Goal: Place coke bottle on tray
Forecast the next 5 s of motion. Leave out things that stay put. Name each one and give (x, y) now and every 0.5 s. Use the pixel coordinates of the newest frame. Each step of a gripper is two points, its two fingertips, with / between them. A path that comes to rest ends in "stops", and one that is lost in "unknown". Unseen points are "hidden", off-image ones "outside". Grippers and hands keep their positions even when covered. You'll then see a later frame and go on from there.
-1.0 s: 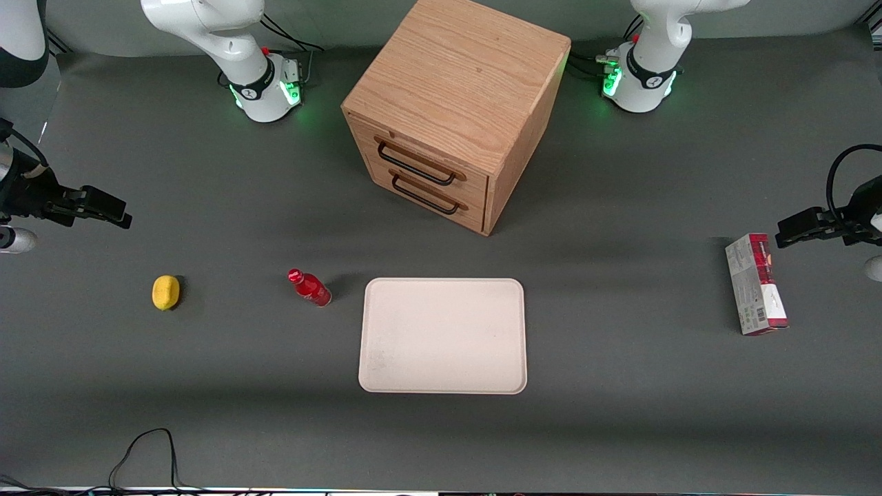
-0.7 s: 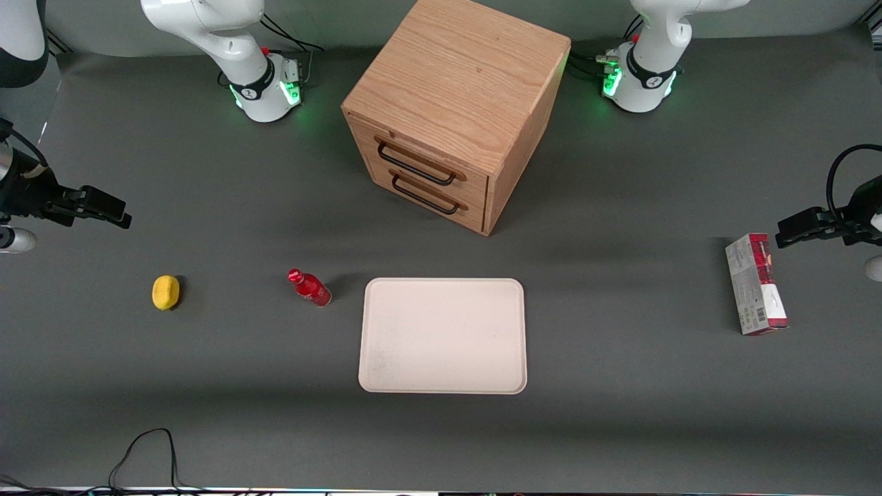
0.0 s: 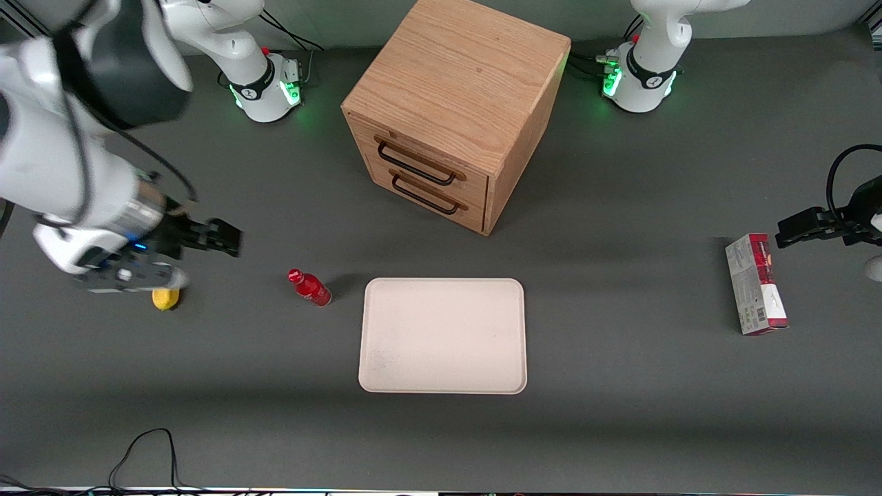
red coke bottle: (310, 287) (310, 287) (310, 287) (310, 287) (310, 287) (310, 287) (310, 288) (285, 282) (268, 259) (302, 280) (355, 300)
gripper: (181, 253)/(234, 251) (233, 278)/(285, 275) (260, 287)/(305, 285) (277, 286)/(317, 284) (279, 283)/(319, 281) (284, 283)/(314, 282) (294, 283)/(307, 282) (268, 280)/(284, 279) (230, 239)/(248, 238) (282, 274)/(301, 271) (342, 291)/(360, 286)

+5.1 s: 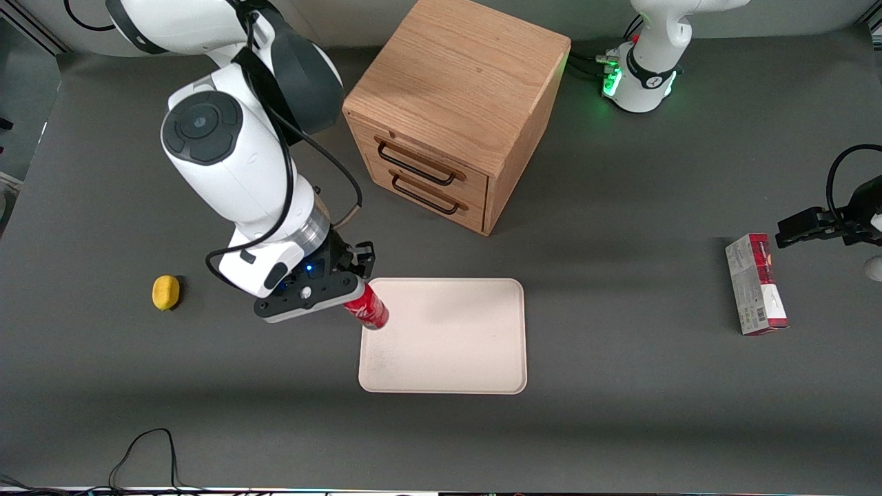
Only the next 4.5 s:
red coke bottle: (362, 303) (380, 340) (379, 349) stops
gripper: (342, 295)/(360, 289) (363, 333)/(379, 329) (368, 346)/(383, 343) (362, 348)/(390, 341) (342, 339)/(387, 327) (289, 279)/(342, 267) (193, 243)/(248, 239) (116, 227)/(170, 224) (82, 220)/(135, 218) (77, 220)/(130, 219)

